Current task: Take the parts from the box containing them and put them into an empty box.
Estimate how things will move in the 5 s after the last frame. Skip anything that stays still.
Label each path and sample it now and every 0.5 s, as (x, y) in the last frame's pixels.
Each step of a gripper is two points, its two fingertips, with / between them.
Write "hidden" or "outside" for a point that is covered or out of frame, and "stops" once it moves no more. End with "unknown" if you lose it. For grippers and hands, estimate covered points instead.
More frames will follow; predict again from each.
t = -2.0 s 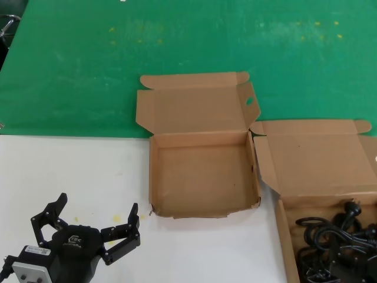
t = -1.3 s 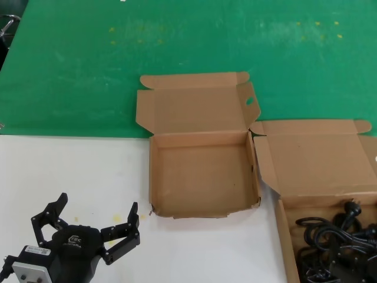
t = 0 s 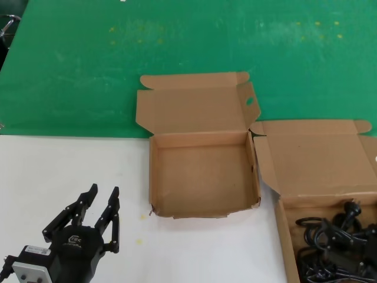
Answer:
left gripper: (95, 185)/(117, 187) (104, 186)/(108, 186) stops
right gripper: (324, 220)/(376, 198) (315, 242)/(376, 201) (311, 239)/(354, 173) (332, 258)/(348, 205) (348, 259)/(357, 216) (348, 256)/(356, 218) (346, 254)/(354, 220) (343, 252)/(351, 220) (339, 251)/(348, 220) (338, 249)/(346, 219) (337, 247)/(344, 218)

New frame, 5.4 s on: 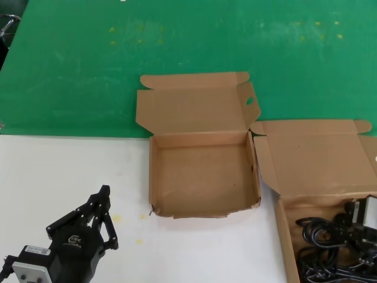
bundled black power cord: (343, 235) (343, 235) (343, 235) (342, 233) (340, 228) (340, 225) (325, 200) (273, 159) (219, 142) (213, 149) (210, 154)
right gripper: (336, 245)/(343, 216) (335, 247)/(334, 216) (335, 248)/(335, 213) (336, 241)/(337, 219) (338, 232)/(338, 223) (339, 227)/(339, 219) (325, 202)/(326, 194) (272, 160)/(274, 151) (217, 143)/(219, 136) (210, 150)/(211, 142) (209, 157)/(217, 139)

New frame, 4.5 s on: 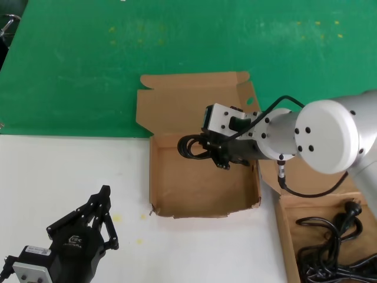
bundled black power cord: (213, 149) (210, 154) (209, 160) stops
left gripper: (104, 186)/(108, 186) (104, 186)/(108, 186) (104, 186)/(108, 186) (104, 186)/(108, 186) (100, 185)/(112, 187) (95, 185)/(116, 187) (77, 189)/(125, 195) (62, 195)/(128, 203) (56, 199)/(127, 207) (52, 202)/(124, 209) (50, 203)/(123, 209)
right gripper: (210, 150)/(211, 142) (209, 157)/(217, 139) (202, 150)/(230, 114) (208, 113)/(240, 65) (206, 110)/(248, 59) (204, 106)/(256, 52) (209, 129)/(263, 83) (227, 152)/(286, 113) (259, 175)/(322, 149) (298, 206)/(361, 188) (321, 226)/(376, 210)

